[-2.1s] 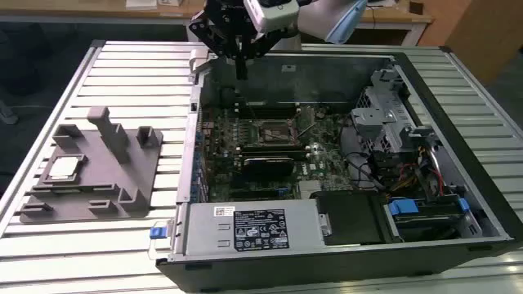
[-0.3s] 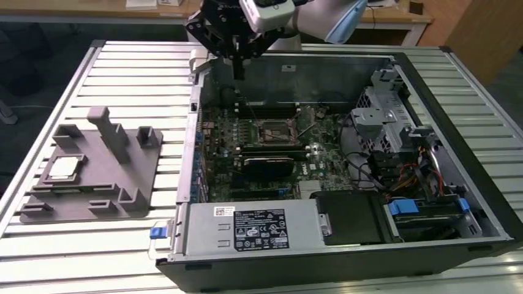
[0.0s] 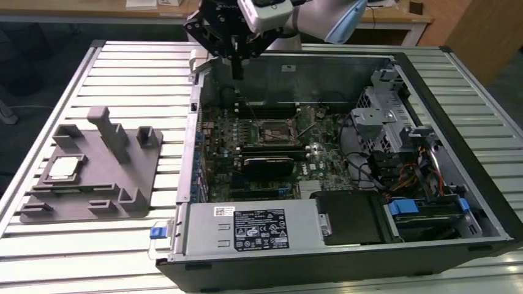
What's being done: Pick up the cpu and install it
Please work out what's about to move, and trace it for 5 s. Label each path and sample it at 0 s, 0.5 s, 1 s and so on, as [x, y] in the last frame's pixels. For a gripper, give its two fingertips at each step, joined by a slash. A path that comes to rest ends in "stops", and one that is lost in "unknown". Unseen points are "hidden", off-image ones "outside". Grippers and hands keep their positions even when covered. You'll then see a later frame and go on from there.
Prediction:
gripper: [238, 79]/[237, 79] [234, 79]/[234, 79] [228, 79]/[228, 79] [223, 79]/[222, 79] [216, 79]/[215, 79] [207, 79]/[207, 79] [199, 79]/[198, 79] [190, 79]/[189, 79] [180, 79]/[180, 79] [172, 79]/[171, 79] [159, 80]/[159, 80]

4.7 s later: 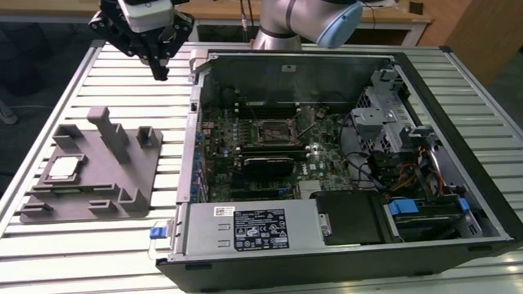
gripper: [163, 80]/[162, 79] [158, 80]/[157, 80] [153, 81]/[152, 81] [147, 82]/[146, 82] [140, 83]/[140, 83] [134, 84]/[133, 84] [127, 85]/[127, 85] [121, 86]/[121, 86] [114, 86]/[114, 86] [109, 87]/[108, 87] [105, 88]/[105, 88]

